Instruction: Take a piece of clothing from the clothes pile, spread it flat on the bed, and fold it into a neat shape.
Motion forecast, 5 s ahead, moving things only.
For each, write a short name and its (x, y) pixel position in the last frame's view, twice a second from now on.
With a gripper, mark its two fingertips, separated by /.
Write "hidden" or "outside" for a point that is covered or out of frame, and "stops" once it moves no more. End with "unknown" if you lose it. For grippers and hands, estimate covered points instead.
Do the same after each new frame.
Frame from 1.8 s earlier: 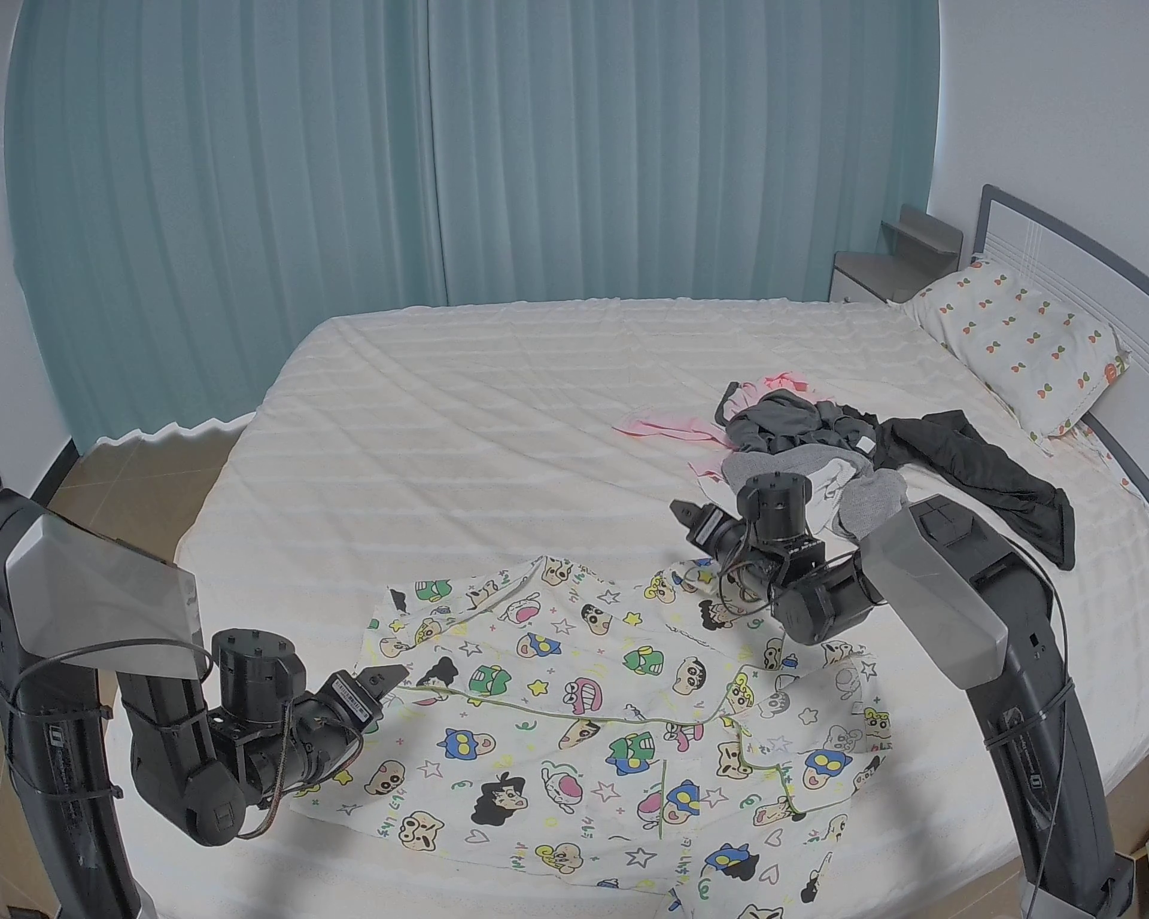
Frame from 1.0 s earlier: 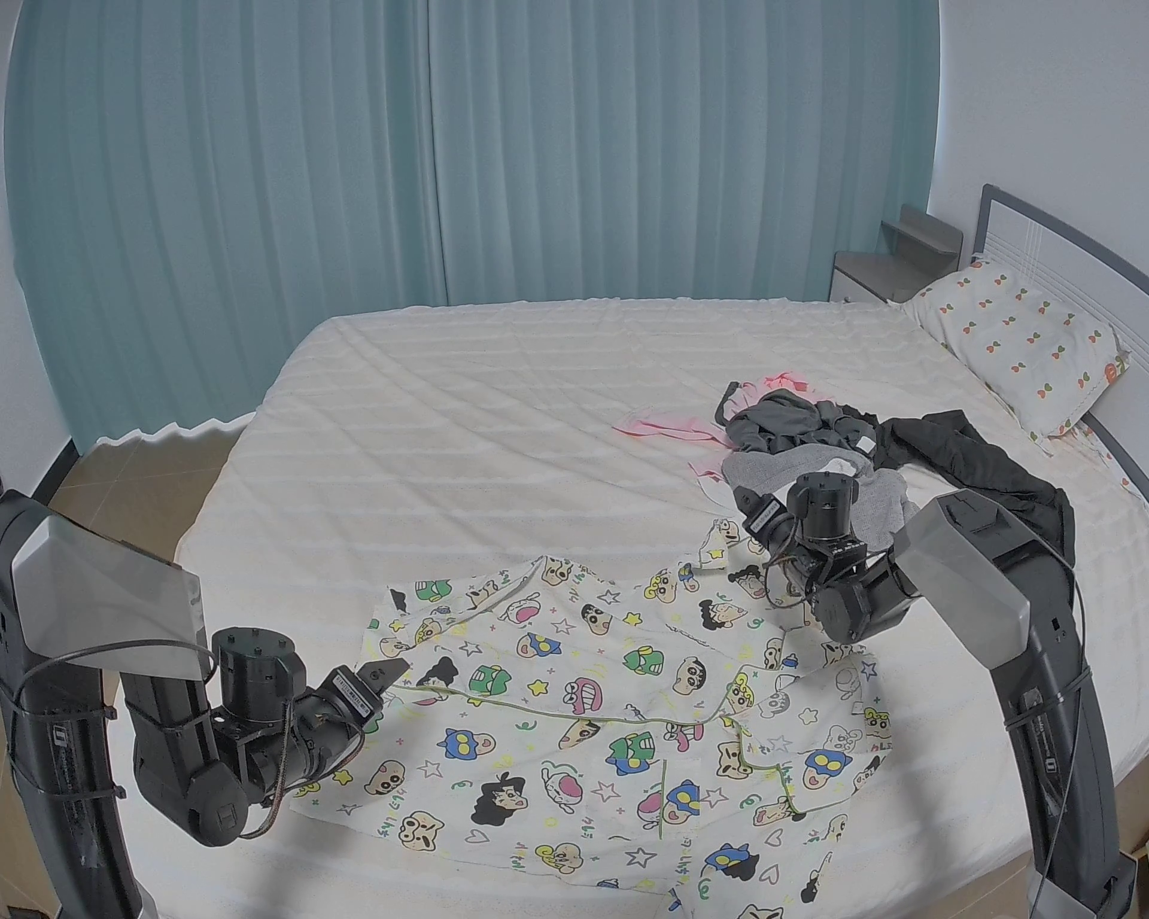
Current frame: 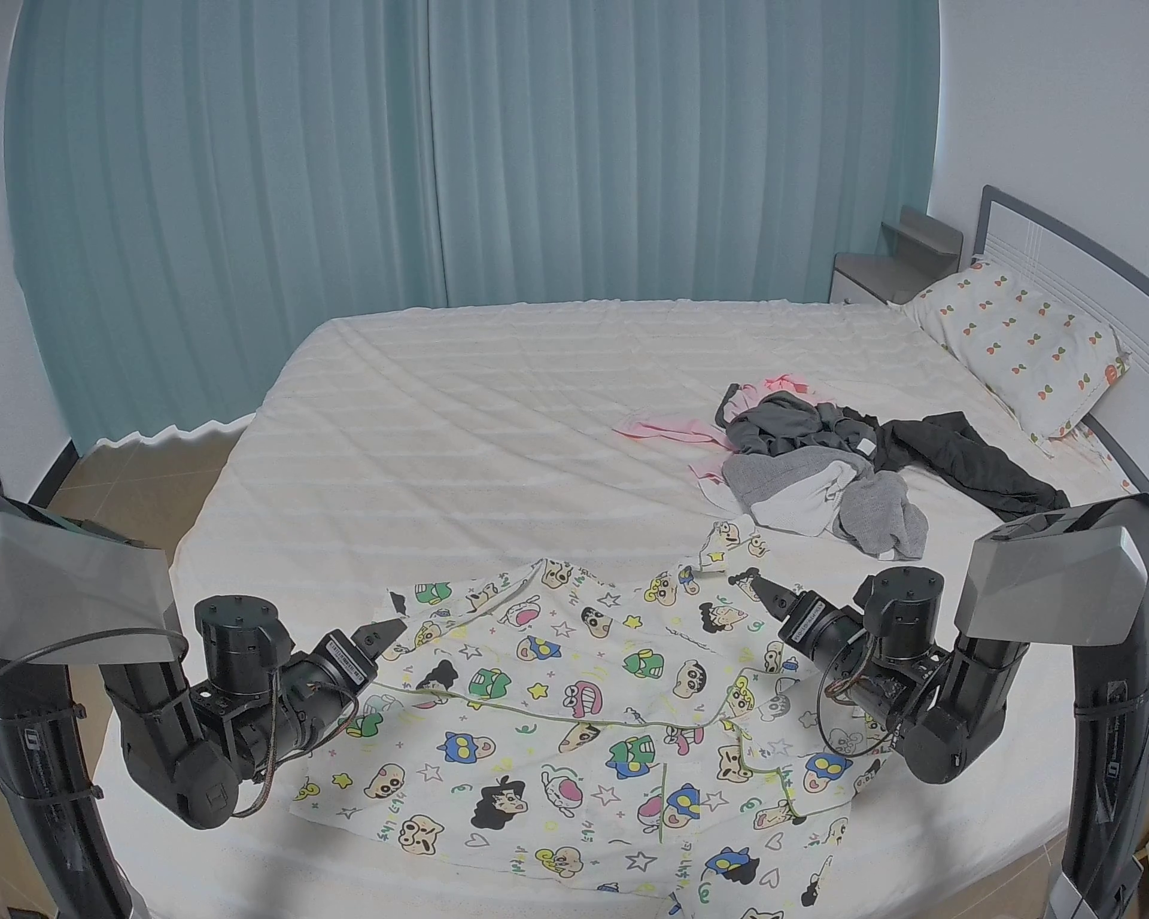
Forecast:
robot's left gripper: (350, 682)/(399, 629) (365, 679)/(417, 628) (399, 641)/(456, 594) (398, 632)/(463, 601) (379, 622)/(449, 629) (385, 630)/(453, 644) (418, 631)/(421, 631) (395, 554)/(398, 554) (375, 523)/(390, 520) (340, 539)/(403, 518) (327, 623)/(390, 597)
robot's right gripper: (759, 584)/(812, 621) (758, 592)/(812, 628) (750, 595)/(804, 630) (748, 598)/(803, 632) (746, 602)/(800, 636) (744, 604)/(799, 638) (743, 607)/(798, 640) (741, 610)/(796, 643) (737, 618)/(793, 650) (740, 618)/(796, 651) (747, 624)/(805, 655)

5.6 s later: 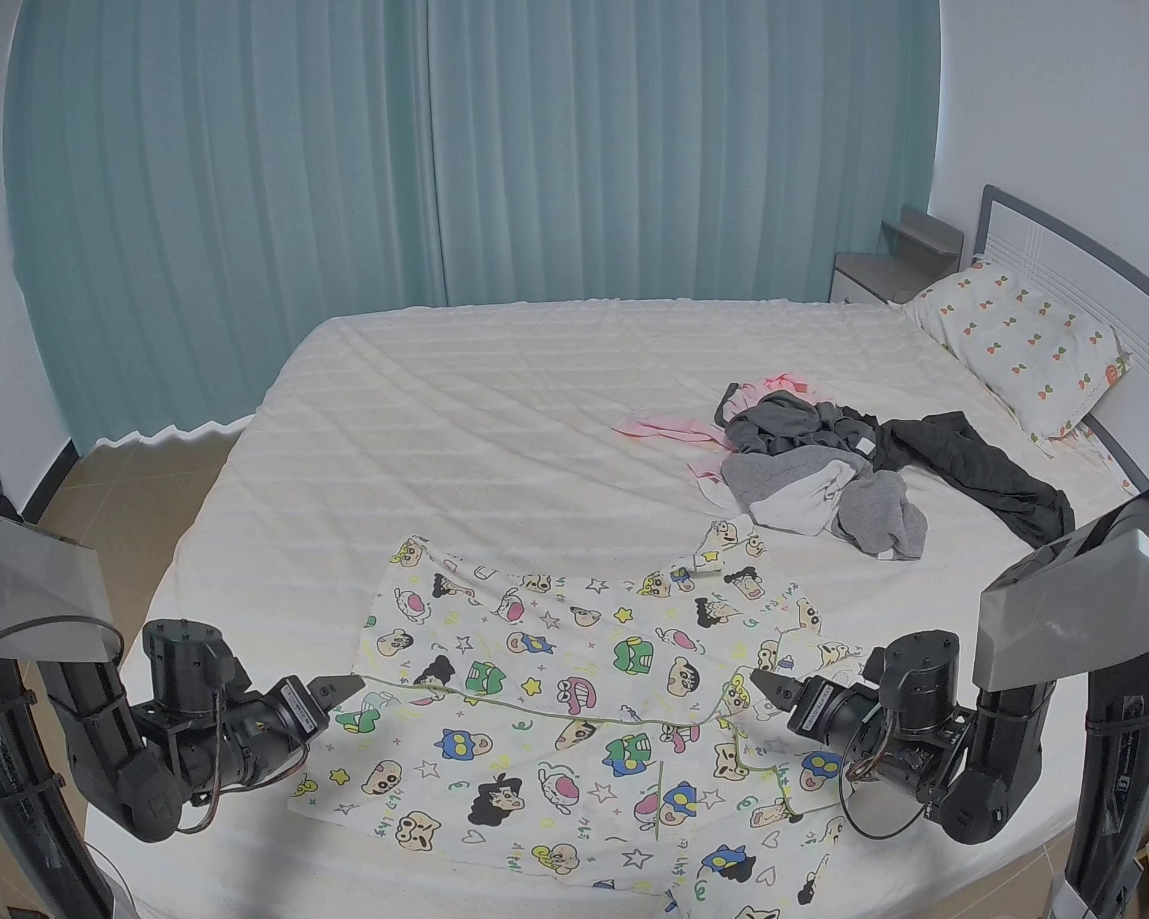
cartoon-print pajama shirt: (601, 725) (605, 705) (608, 684) stops
robot's left gripper: (305, 735)/(358, 691) (315, 766)/(372, 726) (321, 768)/(384, 732) (326, 756)/(390, 721) (355, 735)/(359, 733) (346, 750)/(348, 748) (344, 753)/(347, 752) (345, 756)/(347, 754) (339, 764)/(342, 763) (335, 783)/(338, 782) (312, 759)/(325, 755)
robot's right gripper: (758, 674)/(820, 700) (753, 691)/(818, 712) (740, 710)/(809, 725) (738, 715)/(807, 729) (742, 761)/(813, 761) (751, 812)/(823, 805) (731, 811)/(802, 805) (750, 812)/(768, 810) (789, 805)/(792, 804) (801, 811)/(804, 811) (800, 816)/(804, 815)

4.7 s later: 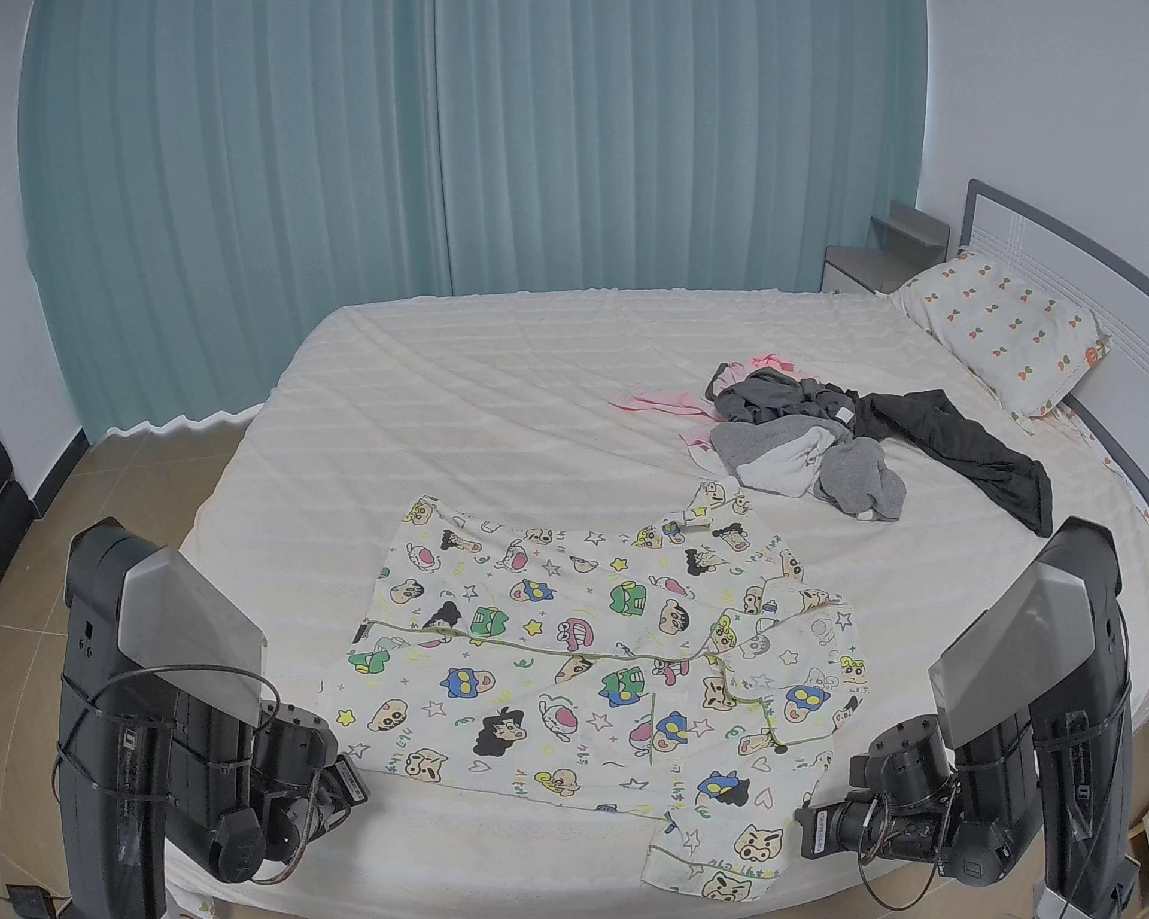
robot's left gripper: (327, 770)/(330, 770) (296, 758)/(357, 749) (300, 743)/(367, 751) (341, 738)/(352, 739) (334, 751)/(337, 751) (328, 749)/(331, 750) (328, 750)/(331, 750) (327, 756)/(330, 757) (324, 759)/(328, 760) (314, 782)/(318, 783) (322, 810)/(325, 812)
robot's right gripper: (801, 813)/(804, 812) (798, 817)/(802, 816) (793, 822)/(796, 821) (793, 823)/(797, 822) (787, 839)/(790, 838) (765, 847)/(816, 832) (721, 851)/(793, 836) (739, 836)/(764, 832) (767, 836)/(770, 835) (783, 828)/(787, 827) (790, 841)/(794, 840)

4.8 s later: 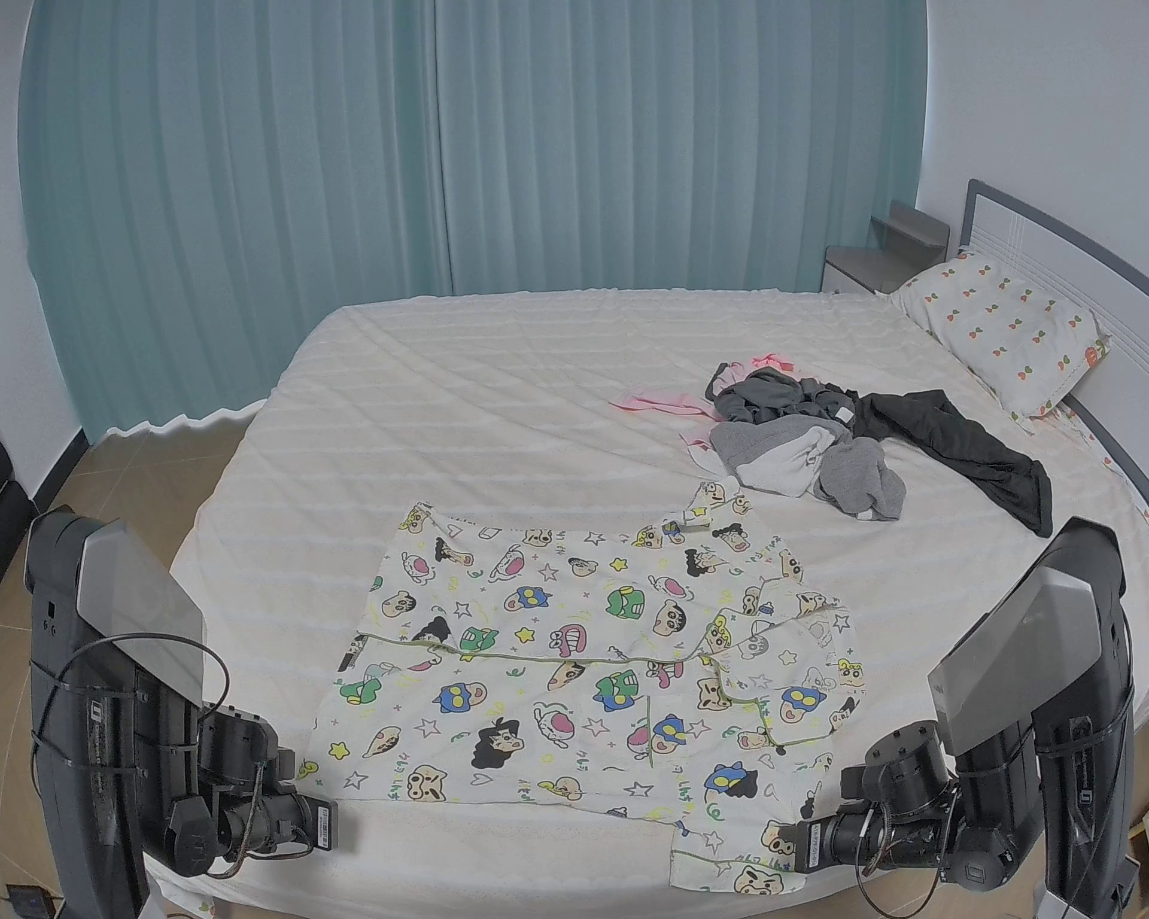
robot's left gripper: (321, 808)/(325, 809) (316, 805)/(320, 806) (284, 754)/(355, 766) (319, 758)/(376, 770) (335, 785)/(339, 786) (328, 807)/(332, 808) (320, 838)/(324, 839) (292, 828)/(357, 848) (314, 807)/(372, 792) (308, 778)/(353, 747) (314, 778)/(355, 741)
robot's right gripper: (786, 833)/(790, 832) (793, 841)/(796, 840) (790, 841)/(794, 840) (790, 841)/(793, 840) (795, 844)/(798, 843) (806, 855)/(809, 854) (809, 860)/(812, 858) (781, 872)/(837, 848) (779, 822)/(857, 792) (743, 609)/(813, 628) (718, 560)/(781, 588)

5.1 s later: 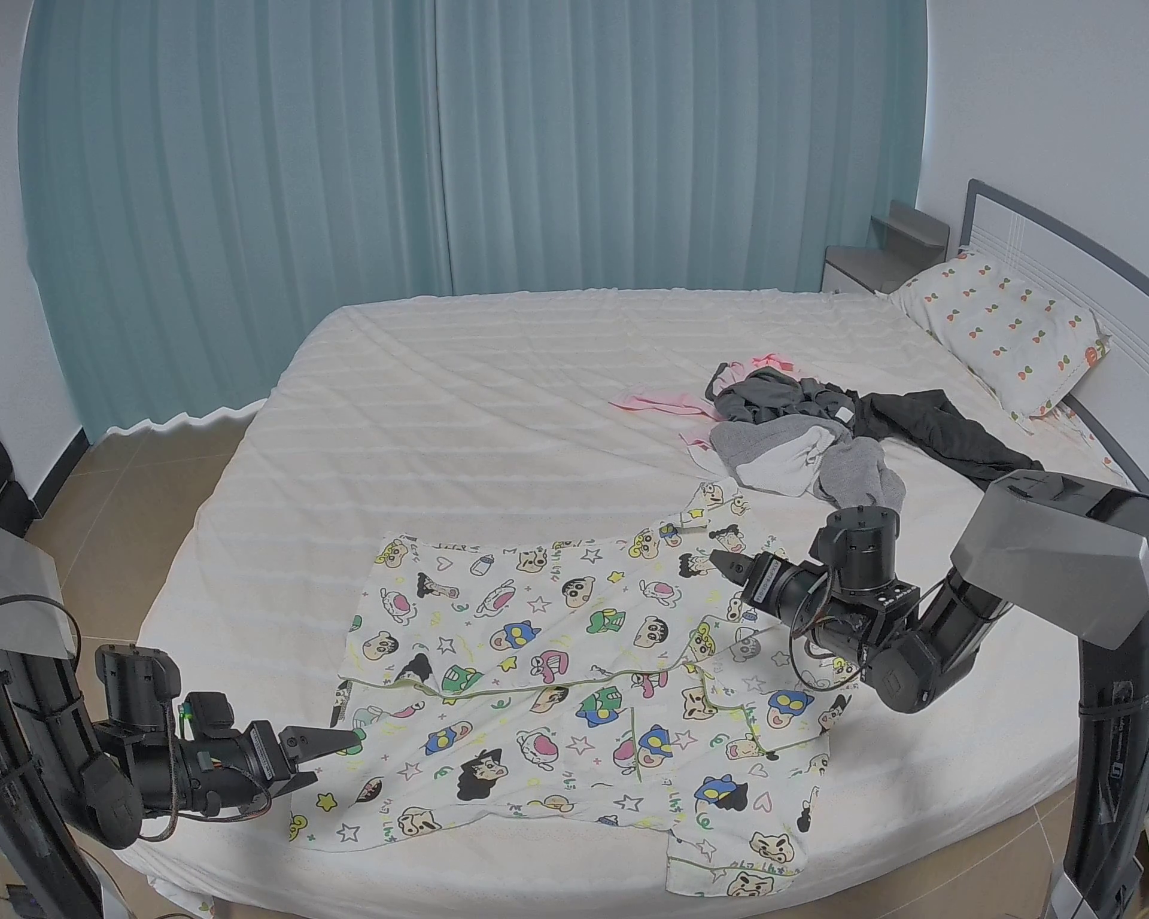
cartoon-print pajama shirt: (585, 702) (585, 722) (585, 741) stops
robot's right gripper: (716, 554)/(777, 585) (698, 533)/(753, 574) (695, 534)/(744, 581) (686, 532)/(735, 578) (675, 538)/(724, 582) (663, 521)/(711, 564) (672, 474)/(712, 525) (687, 533)/(737, 574) (666, 548)/(711, 591) (714, 542)/(753, 590) (702, 461)/(743, 516)

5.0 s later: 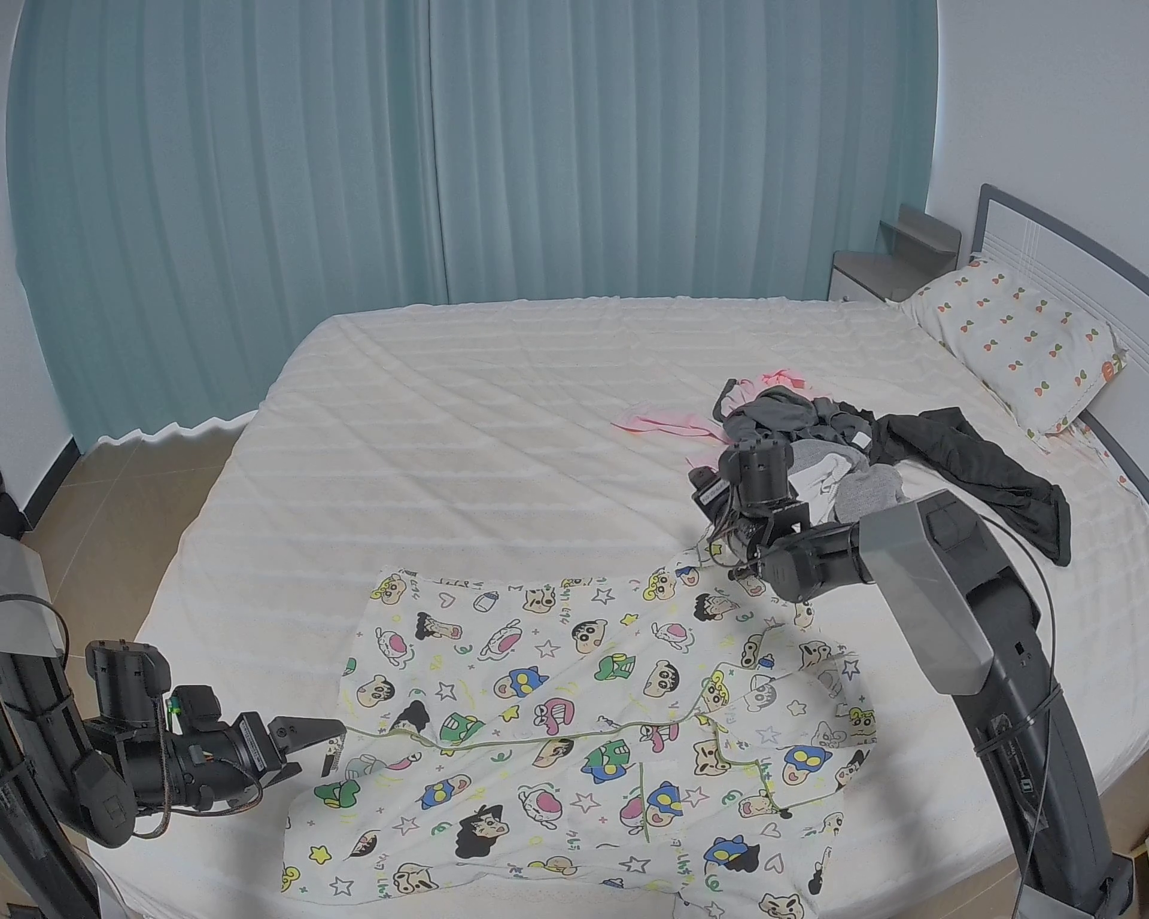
robot's left gripper: (299, 768)/(341, 730) (298, 765)/(340, 727) (290, 754)/(338, 721) (256, 793)/(325, 782) (280, 822)/(352, 810) (314, 812)/(322, 811) (346, 813)/(349, 812) (397, 861)/(400, 861) (376, 877)/(465, 886) (354, 845)/(439, 832) (342, 847)/(408, 804)
robot's right gripper: (702, 461)/(743, 516) (714, 361)/(764, 414) (729, 508)/(790, 540) (746, 665)/(812, 677) (743, 682)/(810, 691) (739, 685)/(807, 693) (737, 686)/(805, 694) (731, 691)/(800, 697) stops

